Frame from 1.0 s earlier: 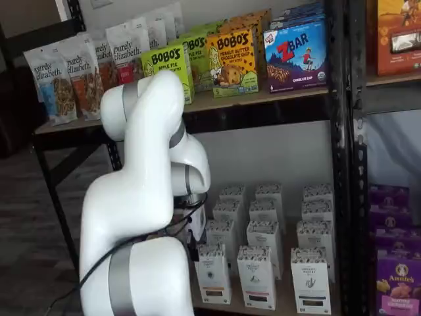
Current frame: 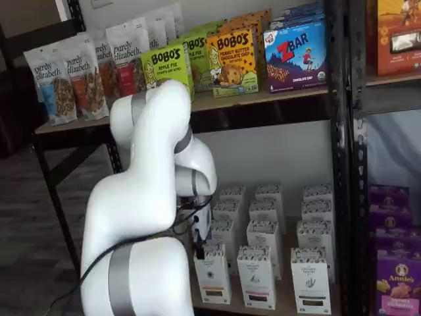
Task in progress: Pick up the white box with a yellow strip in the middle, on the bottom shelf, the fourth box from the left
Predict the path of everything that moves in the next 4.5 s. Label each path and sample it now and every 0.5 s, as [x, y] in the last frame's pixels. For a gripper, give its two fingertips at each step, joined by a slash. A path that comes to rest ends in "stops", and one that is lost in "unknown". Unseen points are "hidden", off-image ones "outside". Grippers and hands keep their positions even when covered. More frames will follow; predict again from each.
white box with yellow strip: [213, 275] [213, 275] [213, 275] [213, 275] [213, 275] [212, 275] [212, 277] [209, 278] [203, 282] [198, 281]
gripper: [201, 252]/[207, 233] [202, 254]/[208, 235] [207, 257]/[212, 238] [209, 260]/[215, 242] [208, 263]/[214, 247] [208, 263]/[212, 250] [209, 262]/[212, 253] [207, 263]/[210, 254] [198, 266]/[202, 256] [191, 265]/[195, 255]

